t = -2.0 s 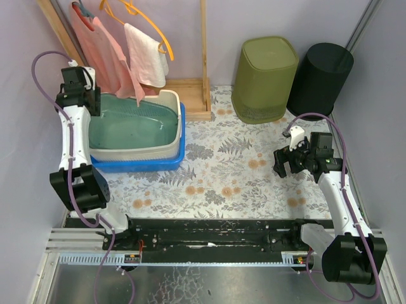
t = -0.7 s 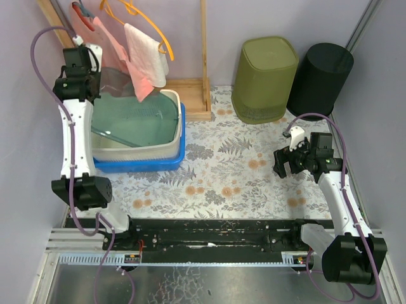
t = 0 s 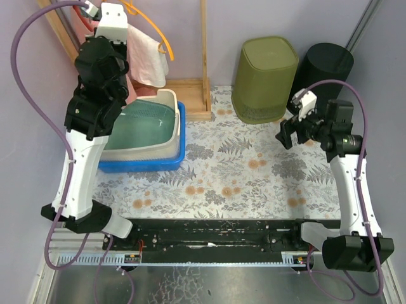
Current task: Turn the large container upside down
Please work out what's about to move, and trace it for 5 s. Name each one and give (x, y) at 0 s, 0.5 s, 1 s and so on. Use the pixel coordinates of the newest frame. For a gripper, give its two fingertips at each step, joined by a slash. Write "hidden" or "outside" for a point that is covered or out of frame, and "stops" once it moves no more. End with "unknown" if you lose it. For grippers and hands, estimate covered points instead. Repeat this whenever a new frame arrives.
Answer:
translucent teal tub: (132, 125) (132, 125) (132, 125) (132, 125) (132, 125) (132, 124) (130, 120) (132, 110) (138, 102) (150, 95) (163, 99)
robot's left gripper: (103, 46)/(103, 46) (78, 84)/(96, 84) (88, 122)/(102, 123) (76, 122)/(89, 121) (78, 129)/(87, 128) (80, 127)/(85, 127) (78, 119)/(82, 119) (102, 94)/(107, 94) (104, 71)/(110, 71) (107, 45)/(114, 44) (177, 59)/(181, 60)
robot's right gripper: (276, 136)/(295, 123) (267, 142)/(282, 131) (272, 143)/(290, 137) (272, 157)/(289, 149) (272, 156)/(289, 148) (271, 158)/(288, 150) (271, 159)/(288, 150) (273, 158)/(291, 149) (275, 141)/(294, 131) (275, 130)/(293, 120) (276, 132)/(295, 120)

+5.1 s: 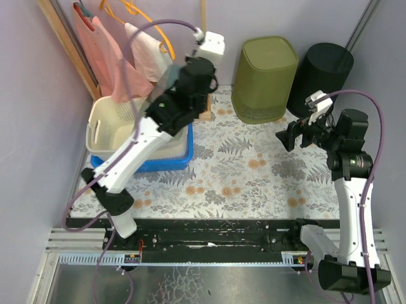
translucent teal tub: (165, 101) (148, 116) (141, 123) (141, 123) (141, 123) (141, 123) (141, 123) (140, 121) (140, 120) (133, 116) (125, 99)
large cream perforated basket: (138, 127) (138, 127) (138, 127) (138, 127) (138, 127) (138, 127) (138, 127) (137, 126) (136, 126) (129, 126) (129, 129)
blue plastic tub: (143, 139) (143, 139) (143, 139) (143, 139) (143, 139) (143, 139) (143, 139) (142, 139) (141, 139) (132, 138) (131, 139)
robot's left gripper: (195, 67)/(195, 67) (230, 92)/(230, 92) (84, 58)/(115, 52) (55, 101)/(86, 95) (78, 124)/(103, 121) (82, 129)/(105, 125) stops
robot's right gripper: (277, 133)/(297, 121) (279, 145)/(299, 132) (225, 119)/(235, 107) (194, 113)/(197, 87) (190, 115)/(185, 89) (173, 138)/(161, 116) (175, 134)/(163, 112) (179, 129)/(167, 109) (173, 124)/(168, 111) (164, 117)/(163, 112) (163, 101)/(163, 95)

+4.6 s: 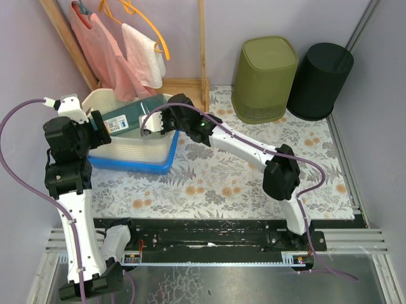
translucent teal tub: (131, 116) (123, 93) (195, 92) (272, 140) (273, 168) (273, 171) (277, 169) (301, 158) (323, 159) (331, 160) (331, 160)
robot's left gripper: (82, 131)/(105, 126) (76, 129)/(99, 123) (43, 104)/(71, 95) (66, 102)/(90, 97) (77, 112)/(100, 108) (97, 117)/(117, 115) (94, 129)/(114, 127) (95, 134)/(116, 132) (96, 134)/(116, 133) (99, 122)/(121, 124) (95, 123)/(112, 119)
robot's right gripper: (164, 115)/(164, 110) (161, 94)/(161, 87) (233, 106)/(233, 99) (296, 157)/(296, 152) (314, 206)/(312, 181) (262, 166)/(266, 136) (238, 191)/(231, 172) (278, 170)/(280, 151) (300, 169)/(305, 151) (253, 123)/(264, 104) (207, 127)/(210, 128)

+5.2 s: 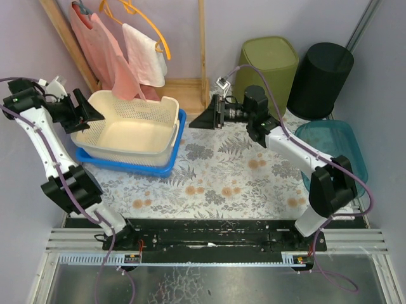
large cream perforated basket: (128, 130) (128, 130) (128, 130) (126, 130) (131, 132) (138, 125) (173, 110) (233, 107) (272, 124) (270, 145) (267, 155)
blue plastic tub: (131, 139) (131, 139) (131, 139) (131, 139) (140, 140) (146, 141) (149, 142) stops
robot's left gripper: (90, 126)/(102, 118) (75, 124)/(88, 114) (72, 132)/(84, 123) (71, 136)/(84, 127) (63, 129)/(79, 120) (6, 100)/(40, 87) (32, 106)/(52, 93) (49, 99)/(67, 90) (55, 106)/(72, 96) (62, 113)/(79, 104) (69, 120)/(87, 113)
robot's right gripper: (190, 125)/(194, 125) (181, 125)/(192, 128) (169, 128)/(180, 131) (161, 129)/(168, 132) (167, 133)/(173, 134) (162, 111)/(167, 109) (171, 95)/(176, 87) (263, 78)/(272, 67) (282, 98)/(284, 95) (273, 133)/(274, 130) (257, 152)/(258, 146)

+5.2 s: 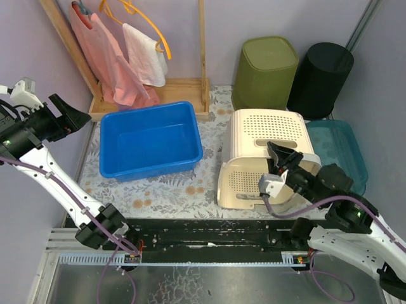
large cream perforated basket: (267, 158) (266, 163) (251, 153) (240, 145) (235, 150) (230, 163) (227, 174) (247, 167) (243, 150) (225, 143) (221, 140)
blue plastic tub: (150, 141) (150, 141) (150, 141) (150, 141) (149, 141) (146, 140) (145, 139) (143, 139) (140, 139) (124, 139) (119, 139)
robot's left gripper: (72, 124)/(89, 116) (129, 108)/(144, 114) (164, 103)/(175, 105) (154, 120)/(168, 130) (142, 127)/(159, 137) (143, 126)/(159, 136) (136, 133)/(151, 141) (157, 172)/(170, 175) (168, 133)/(181, 135) (163, 144)/(177, 147) (166, 140)/(177, 139)
robot's right gripper: (261, 151)/(263, 146) (269, 154)/(271, 151) (245, 157)/(245, 139) (231, 136)/(231, 129) (229, 110)/(231, 103) (241, 144)/(244, 140) (261, 143)/(265, 142) (285, 143)/(289, 143) (287, 136)/(290, 136) (265, 127)/(268, 128) (262, 127)/(265, 128)

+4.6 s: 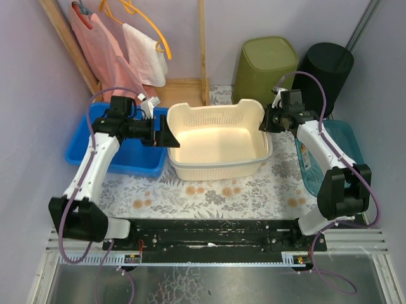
large cream perforated basket: (219, 141) (221, 140) (223, 139) (223, 137) (223, 134) (223, 136) (223, 137) (223, 137) (228, 136) (235, 144) (236, 146)
robot's left gripper: (168, 145)/(180, 145) (163, 139)/(175, 137) (169, 137)/(178, 134) (174, 134)/(178, 132) (175, 137)/(178, 136) (175, 138)/(178, 136) (176, 137)/(178, 136) (176, 138)/(178, 136) (178, 130)/(181, 132) (185, 160)/(187, 165) (179, 159)/(181, 163)
robot's right gripper: (260, 128)/(263, 128) (263, 127)/(266, 128) (263, 127)/(266, 128) (260, 126)/(266, 127) (278, 104)/(287, 111) (283, 125)/(283, 131) (271, 127)/(270, 130) (267, 132)/(267, 134) (271, 134)/(272, 131) (281, 166)/(285, 157) (282, 172)/(284, 162)

